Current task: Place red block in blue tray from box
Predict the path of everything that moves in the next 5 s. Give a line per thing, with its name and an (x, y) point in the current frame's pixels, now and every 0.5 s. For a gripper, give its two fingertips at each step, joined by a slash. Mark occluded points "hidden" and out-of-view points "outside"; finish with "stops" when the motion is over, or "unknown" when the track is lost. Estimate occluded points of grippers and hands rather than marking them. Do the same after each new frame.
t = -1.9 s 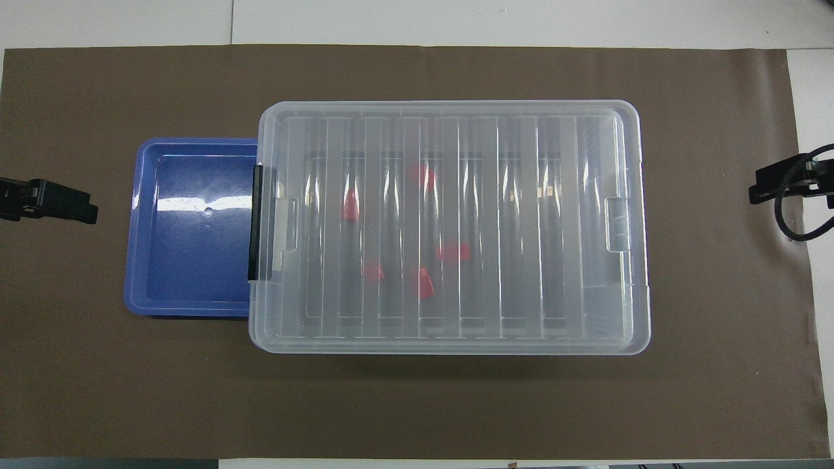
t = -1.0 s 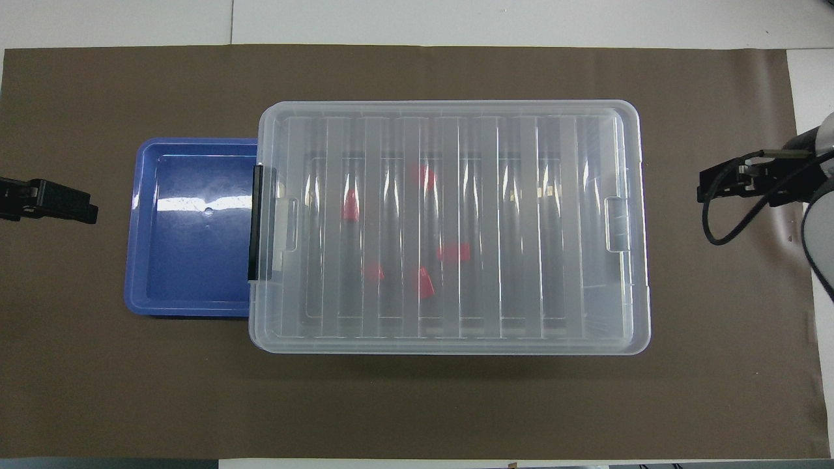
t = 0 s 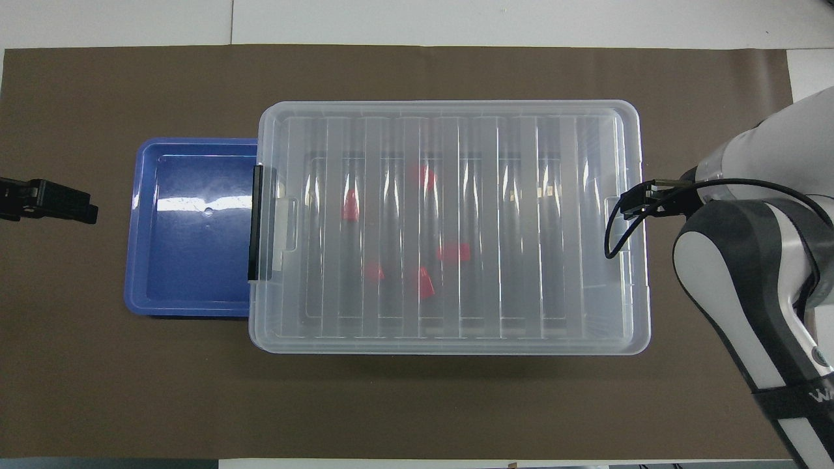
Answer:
clear plastic box lid: (450, 227) (452, 227) (481, 226) (526, 227) (560, 229) (580, 230) (592, 231) stops
robot's left gripper: (84, 212)/(11, 211) (84, 212)/(11, 211) (84, 212)/(11, 211) (88, 212)/(15, 210) (95, 207)/(22, 203) (198, 204)/(130, 192) (300, 206)/(240, 195) (360, 199)/(308, 194) (369, 200)/(322, 196) (365, 204)/(326, 199) (358, 204)/(342, 203)
robot's right gripper: (688, 217)/(631, 212) (692, 223)/(637, 220) (719, 220)/(664, 218) (757, 214)/(702, 218) (801, 219)/(747, 226) (822, 223)/(767, 231) (829, 221)/(774, 229) outside/(777, 206) outside/(777, 223) outside/(769, 223) outside/(770, 222)

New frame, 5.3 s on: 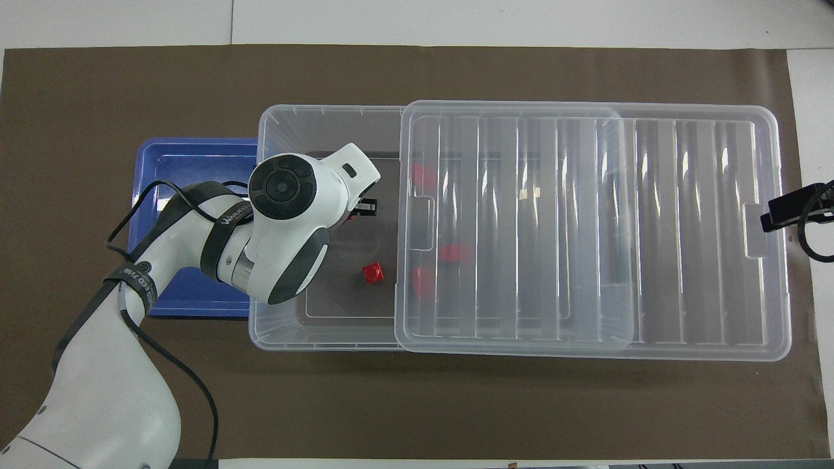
red block: (348, 206) (331, 213) (254, 223) (199, 220) (189, 221) stops
robot's left gripper: (351, 203)/(334, 202) (321, 221)/(301, 220) (241, 221)/(219, 221) (185, 219)/(165, 219) (206, 219)/(188, 219) (206, 220)/(189, 220) (211, 220)/(174, 220) (192, 209)/(141, 210) (149, 195)/(87, 197) (99, 189)/(29, 194) (85, 200)/(14, 206)

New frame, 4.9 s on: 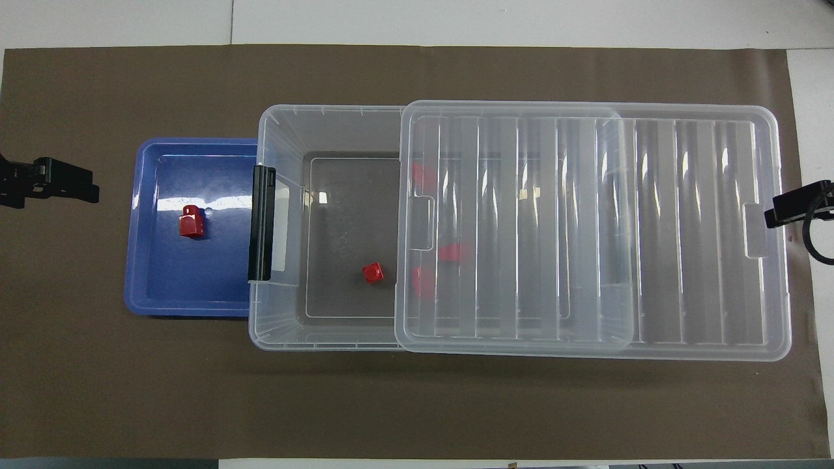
clear plastic box lid: (592, 231) (592, 231) (592, 231) (592, 231) (592, 231) (592, 231) (592, 231) (591, 230) (580, 229) (564, 228) (521, 225)
robot's right gripper: outside/(773, 218) outside/(773, 218) outside/(773, 218) outside/(773, 218) outside/(773, 218) outside/(786, 216) (823, 224)/(819, 224) (797, 228)/(796, 228) (778, 224)/(778, 224) (756, 221)/(756, 221) (709, 216)/(708, 216)

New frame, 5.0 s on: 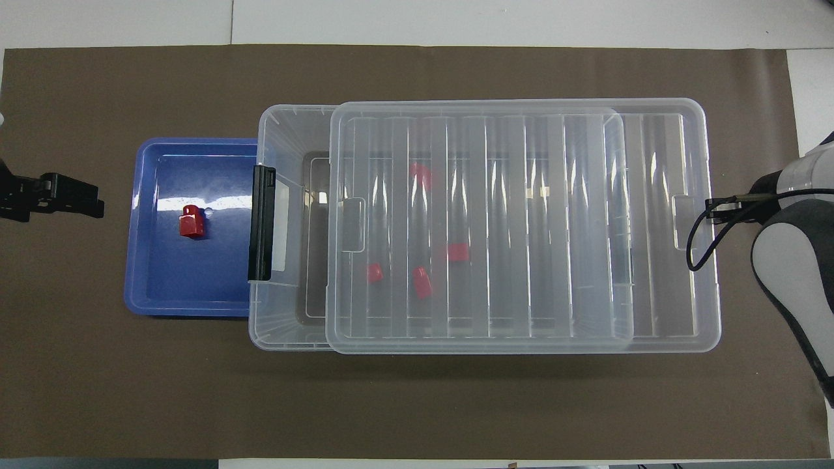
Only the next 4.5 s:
clear plastic box lid: (523, 225) (502, 225) (476, 225) (466, 225) (456, 226) stops
robot's right gripper: (711, 216)/(710, 216) (690, 216)/(689, 216) (668, 216)/(668, 216) (660, 216)/(660, 216) (649, 217)/(649, 217) (648, 218)/(648, 218) (728, 213)/(700, 209) (818, 222)/(745, 210) outside/(766, 214) (832, 219)/(761, 213)

